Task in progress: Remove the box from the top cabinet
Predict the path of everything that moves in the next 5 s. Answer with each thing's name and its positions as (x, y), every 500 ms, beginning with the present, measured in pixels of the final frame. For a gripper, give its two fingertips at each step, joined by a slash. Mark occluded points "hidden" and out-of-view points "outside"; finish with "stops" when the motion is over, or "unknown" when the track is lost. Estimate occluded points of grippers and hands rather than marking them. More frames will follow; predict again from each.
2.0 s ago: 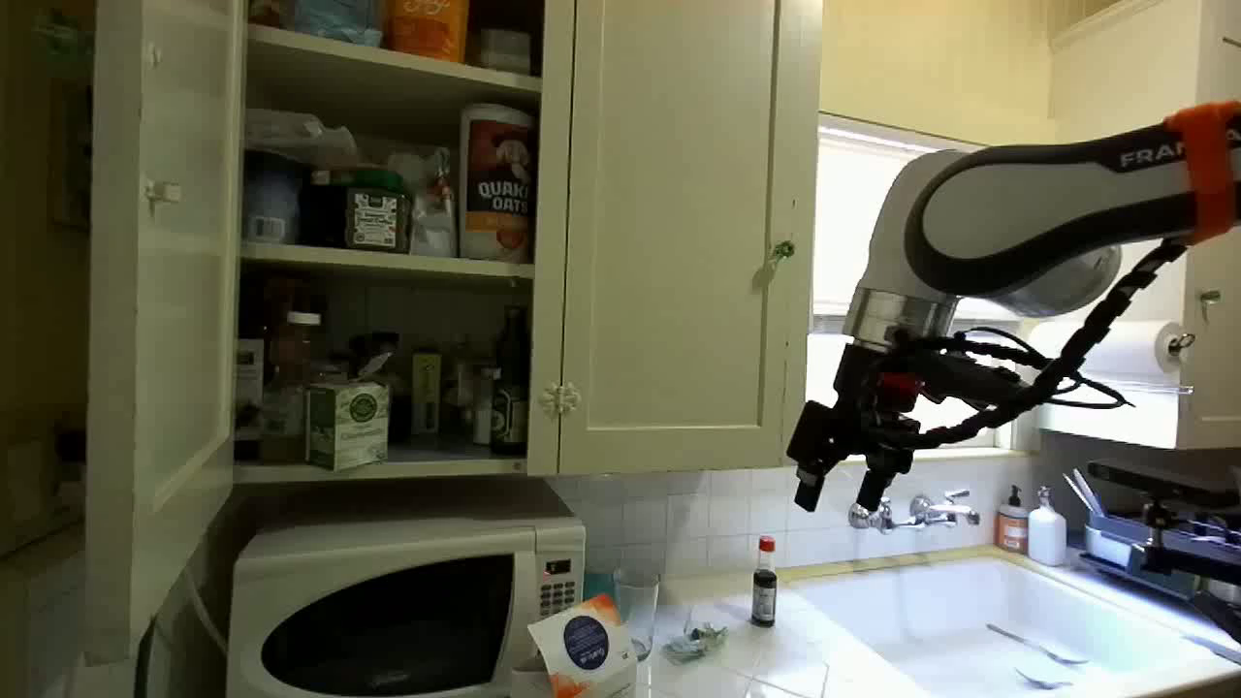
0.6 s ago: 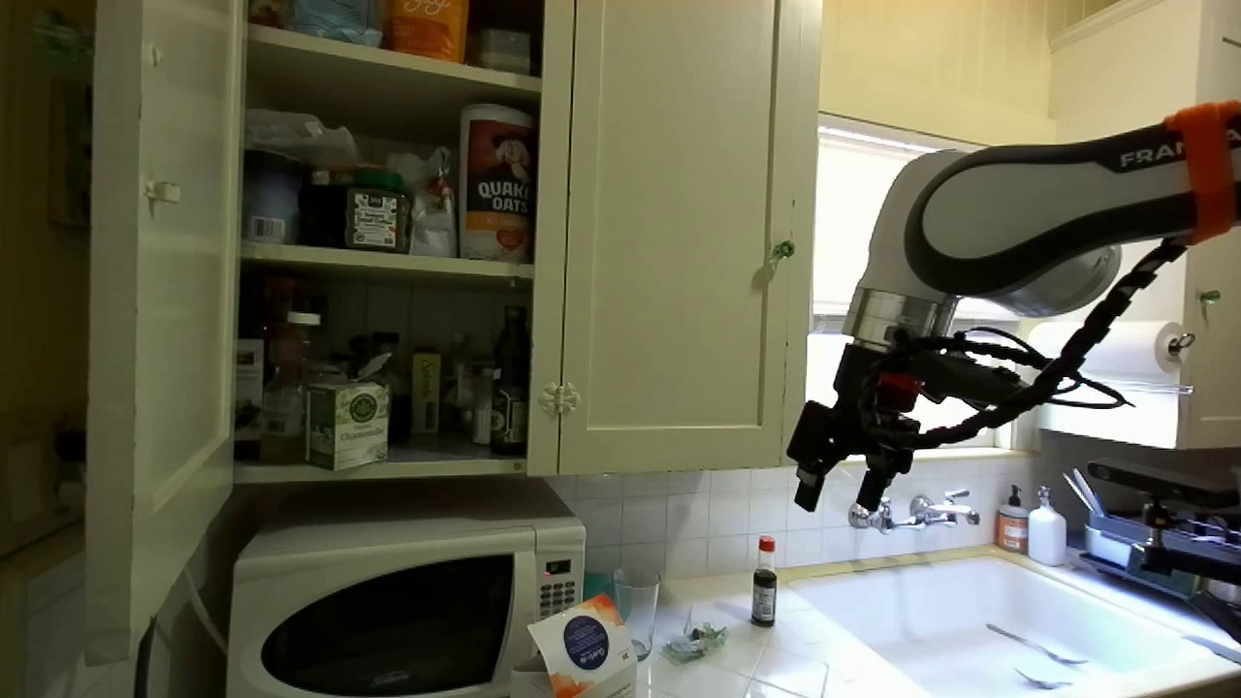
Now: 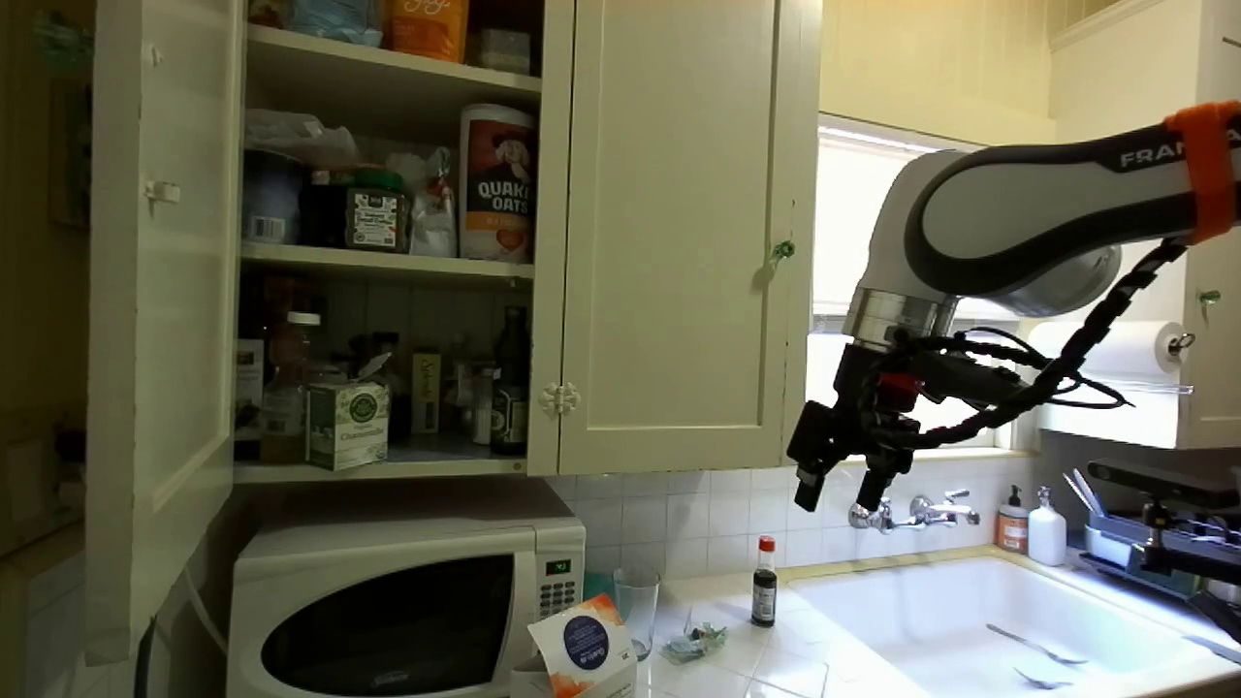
gripper: (864, 508)/(807, 509) (816, 445)/(768, 453) (693, 330)/(653, 349) (614, 314)/(590, 344) (599, 311)/(581, 345) (523, 347)/(523, 391) (491, 351)/(506, 396) (481, 338)/(496, 385) (413, 332)/(429, 386) (376, 350)/(388, 407) (374, 360)/(387, 415)

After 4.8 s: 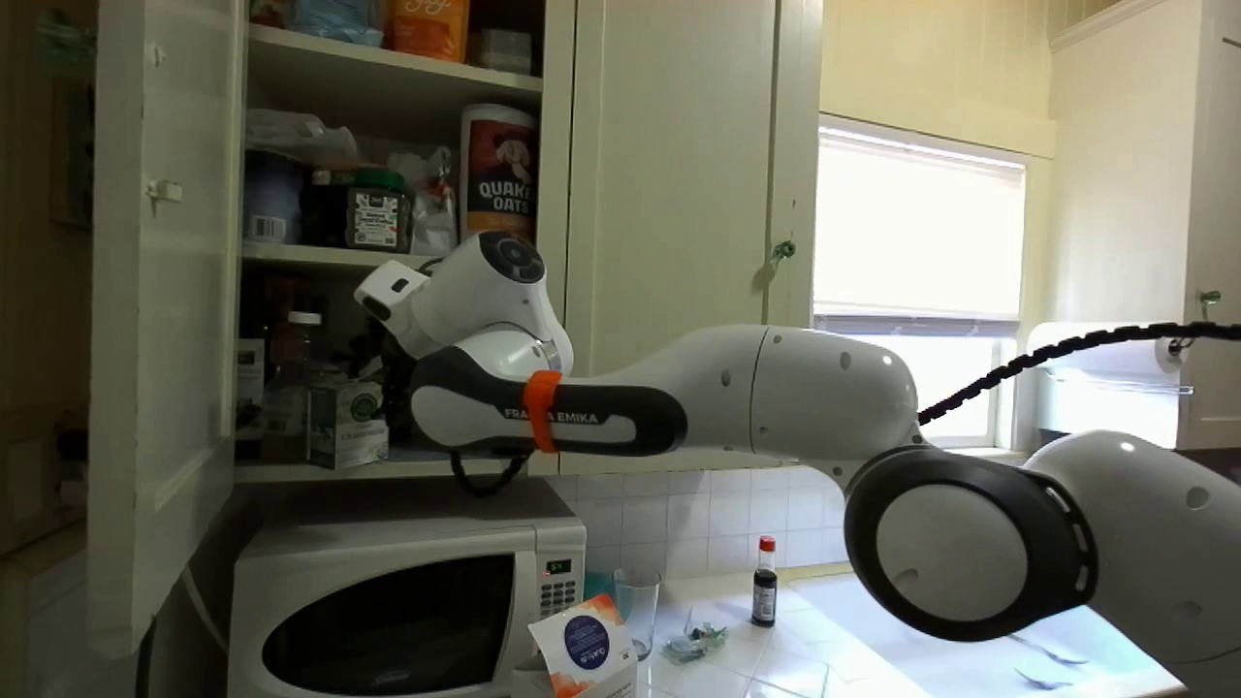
gripper: (368, 356)/(381, 413) (376, 375)/(386, 415) (374, 398)/(376, 405) (388, 393)/(388, 394) (408, 367)/(412, 374) (397, 344)/(409, 368) (369, 335)/(390, 391) (368, 348)/(387, 404) (356, 374)/(365, 406) (358, 390)/(360, 397) (360, 372)/(360, 373)

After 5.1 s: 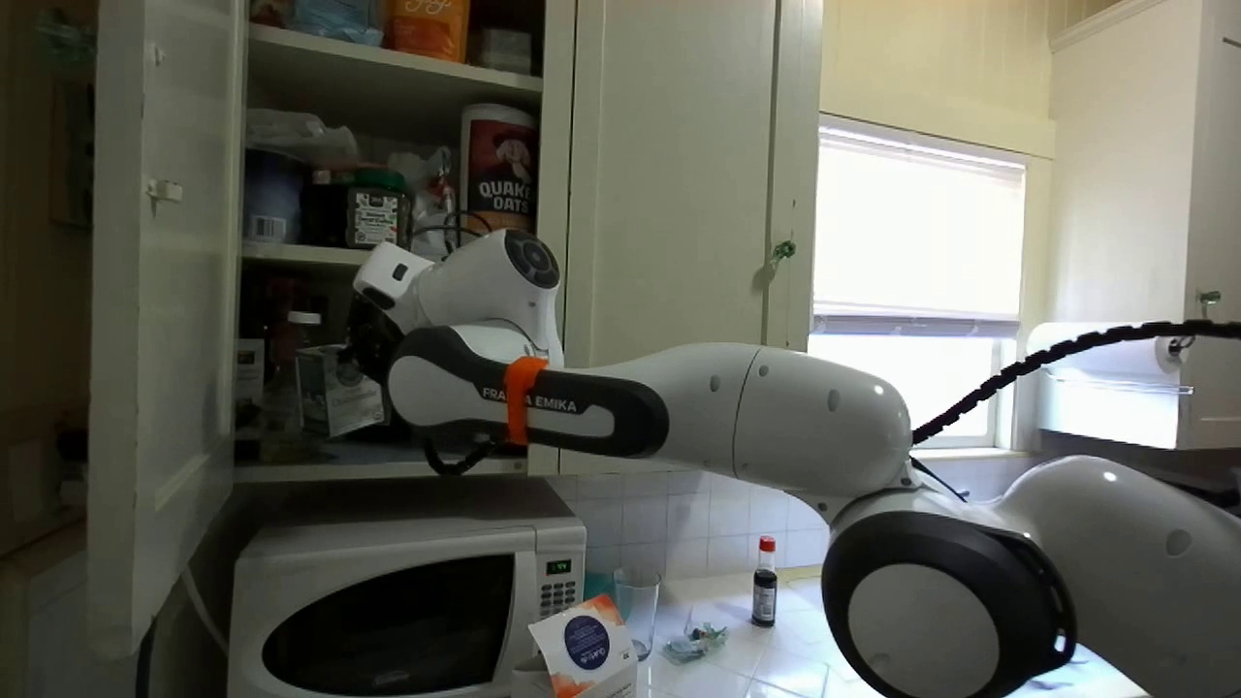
white and green tea box: (339, 390) (367, 401) (386, 427) (390, 439) (398, 450) (417, 469) (436, 483) (427, 475) (408, 474) (387, 491) (380, 489)
gripper: (346, 354)/(347, 356) (359, 359)/(360, 360) (373, 385)/(373, 386) (384, 392)/(383, 393) (393, 394)/(393, 395) (434, 431)/(433, 432) (428, 431)/(428, 433) (446, 434)/(445, 435) (413, 422)/(413, 423) (389, 451)/(389, 452) (382, 445)/(382, 447)

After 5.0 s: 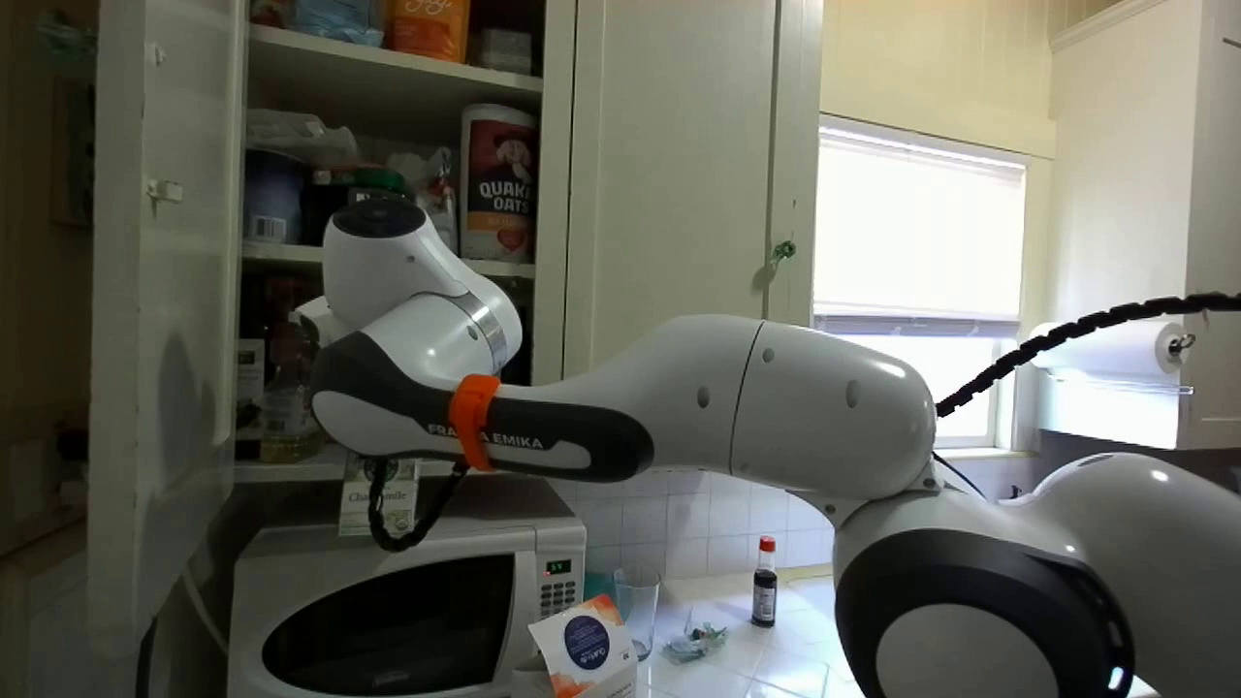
white and green tea box: (380, 489) (306, 487) (301, 508) (305, 511) (339, 518) hidden (363, 645) (355, 642) hidden hidden hidden
gripper: (382, 445)/(382, 447) (304, 437)/(304, 438) (305, 462)/(305, 464) (310, 462)/(310, 463) (337, 488)/(336, 489) (319, 554)/(318, 556) (364, 597)/(363, 599) (356, 575)/(355, 576) (303, 610)/(302, 611) (284, 625)/(283, 634) (291, 588)/(283, 638)

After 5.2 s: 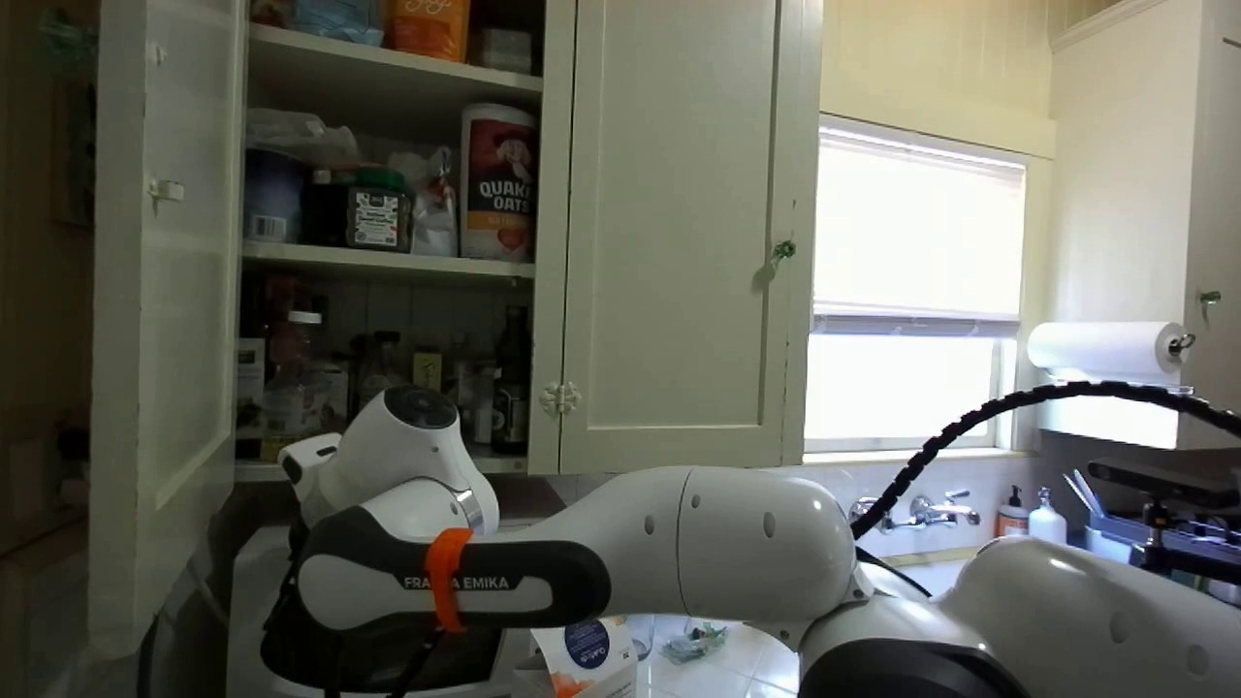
gripper: (299, 559)/(278, 621) (322, 510)/(282, 569) (334, 497)/(288, 551) (336, 495)/(289, 548) (336, 463)/(275, 505) (332, 415)/(249, 443) (340, 452)/(231, 472) (347, 458)/(238, 477) (356, 444)/(260, 474) (361, 454)/(260, 477) (370, 450)/(272, 472)

